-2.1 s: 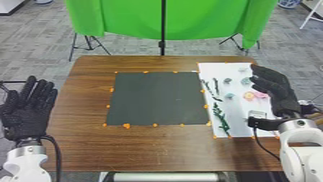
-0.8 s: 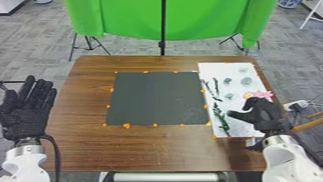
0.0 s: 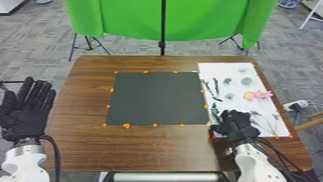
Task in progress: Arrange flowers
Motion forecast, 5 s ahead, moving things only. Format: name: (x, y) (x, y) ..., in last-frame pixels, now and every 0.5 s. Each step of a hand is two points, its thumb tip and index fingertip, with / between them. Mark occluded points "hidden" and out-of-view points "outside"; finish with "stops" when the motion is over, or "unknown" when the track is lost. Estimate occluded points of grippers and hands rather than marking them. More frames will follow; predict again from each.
dark green leafy sprig: (220, 119) (219, 118) (222, 112) (189, 98) (151, 99) (134, 111) (130, 114) (129, 116) stops
left hand: (10, 93)/(30, 78) (11, 94)/(31, 80) (12, 101)/(31, 87) (12, 101)/(30, 89) (16, 100)/(34, 88) (27, 95)/(44, 84) (35, 92)/(51, 81) (34, 91)/(50, 80) (31, 91)/(47, 80) (30, 92)/(46, 81) (29, 93)/(45, 82)
right hand: (211, 127)/(223, 116) (216, 124)/(221, 114) (219, 111)/(225, 105) (185, 95)/(192, 90) (147, 98)/(152, 91) (130, 110)/(134, 101) (127, 114)/(131, 105) (127, 116)/(132, 106) (125, 116)/(133, 106) (123, 120)/(133, 109) (122, 124)/(132, 112)

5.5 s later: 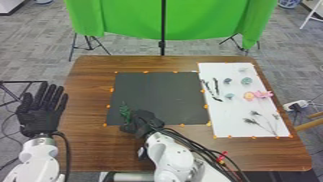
thin three-branched tufted sprig: (263, 123) (263, 123) (263, 123) hidden (263, 123) (263, 122) (256, 114) (213, 92) (188, 93) (167, 100) (146, 107)
left hand: (28, 94)/(44, 83) (24, 97)/(40, 86) (19, 100)/(36, 88) (17, 101)/(35, 88) (15, 103)/(33, 90) (16, 105)/(33, 92) (17, 107)/(35, 94) (24, 107)/(42, 94) (33, 104)/(51, 92) (43, 101)/(60, 90) (53, 98)/(70, 87)
right hand: (121, 128)/(132, 116) (134, 114)/(145, 104) (148, 99)/(158, 93) (241, 87)/(256, 82) (261, 110)/(276, 104) (267, 121)/(275, 114) (262, 115)/(269, 110) (222, 95)/(228, 90) (195, 96)/(202, 90) (173, 103)/(180, 96) (150, 109)/(157, 101)

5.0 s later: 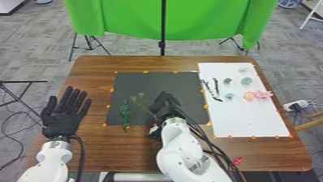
thin three-branched tufted sprig: (146, 107) (143, 117) (143, 117) (143, 117) (143, 117) (142, 116) stops
left hand: (53, 98)/(70, 87) (49, 99)/(66, 89) (41, 103)/(59, 92) (42, 103)/(59, 92) (49, 101)/(66, 90) (49, 102)/(66, 92) (50, 102)/(67, 92) (49, 103)/(66, 92) (46, 104)/(64, 93) (45, 104)/(63, 94) (46, 106)/(64, 96)
right hand: (150, 109)/(157, 101) (151, 109)/(160, 100) (155, 111)/(167, 103) (154, 118)/(167, 109) (145, 126)/(155, 116) (142, 127)/(153, 116) (137, 128)/(149, 117) (155, 112)/(165, 102) (188, 87)/(198, 78) (200, 87)/(212, 78) (206, 90)/(213, 80)

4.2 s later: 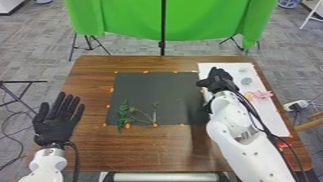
dark forked sprig: hidden (212, 90) (215, 90) (211, 91) (196, 93) (187, 99) (181, 109) (179, 111) (179, 111) (177, 111) (175, 112)
left hand: (45, 104)/(63, 94) (45, 104)/(63, 94) (47, 107)/(65, 98) (47, 108)/(64, 98) (48, 106)/(66, 96) (51, 105)/(69, 95) (51, 106)/(69, 96) (49, 107)/(65, 96) stops
right hand: (197, 84)/(209, 74) (203, 89)/(213, 80) (207, 90)/(212, 80) (206, 94)/(212, 86) (190, 98)/(196, 90) (181, 105)/(185, 97) (182, 110)/(187, 100) (189, 107)/(198, 99) (192, 114)/(200, 106) (185, 118)/(194, 108) (177, 121)/(187, 109)

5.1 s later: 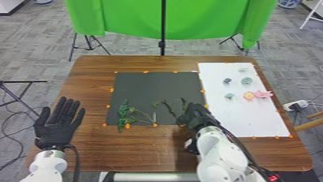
small light blue flower: (230, 96) hidden hidden hidden hidden hidden hidden hidden hidden hidden (111, 114)
left hand: (46, 108)/(63, 98) (48, 107)/(65, 97) (49, 107)/(67, 96) (50, 107)/(67, 97) (37, 109)/(55, 98) (33, 109)/(50, 99) (41, 106)/(58, 96) (46, 104)/(63, 95) (45, 104)/(62, 94) (43, 104)/(60, 94) (41, 108)/(57, 97)
right hand: (177, 121)/(187, 109) (205, 98)/(210, 87) (225, 100)/(228, 88) (228, 99)/(230, 91) (194, 93)/(195, 84) (160, 93)/(159, 84) (123, 100)/(121, 92) (97, 109)/(94, 102) (102, 115)/(95, 105) (117, 108)/(111, 96) (147, 82)/(149, 66)

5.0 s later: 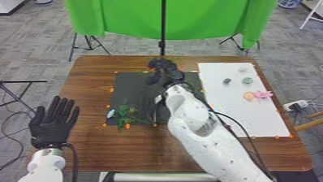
pink flower with yellow centre: (248, 96) hidden (248, 96) (248, 96) (242, 93) (158, 77) (124, 94) (124, 95) (125, 96) stops
left hand: (41, 108)/(57, 97) (38, 108)/(55, 98) (37, 109)/(53, 98) (38, 109)/(56, 98) (40, 109)/(58, 98) (42, 112)/(60, 102) (49, 106)/(67, 96) (49, 106)/(67, 96) (48, 106)/(66, 95) (48, 106)/(66, 95) (47, 110)/(65, 99)
right hand: (147, 82)/(149, 66) (230, 78)/(238, 66) (242, 89)/(250, 79) (246, 101)/(249, 91) (239, 95)/(242, 85) (158, 80)/(156, 71) (122, 95)/(116, 84) (127, 93)/(122, 80) (131, 90)/(128, 77) (135, 87)/(134, 73) (190, 67)/(191, 56)

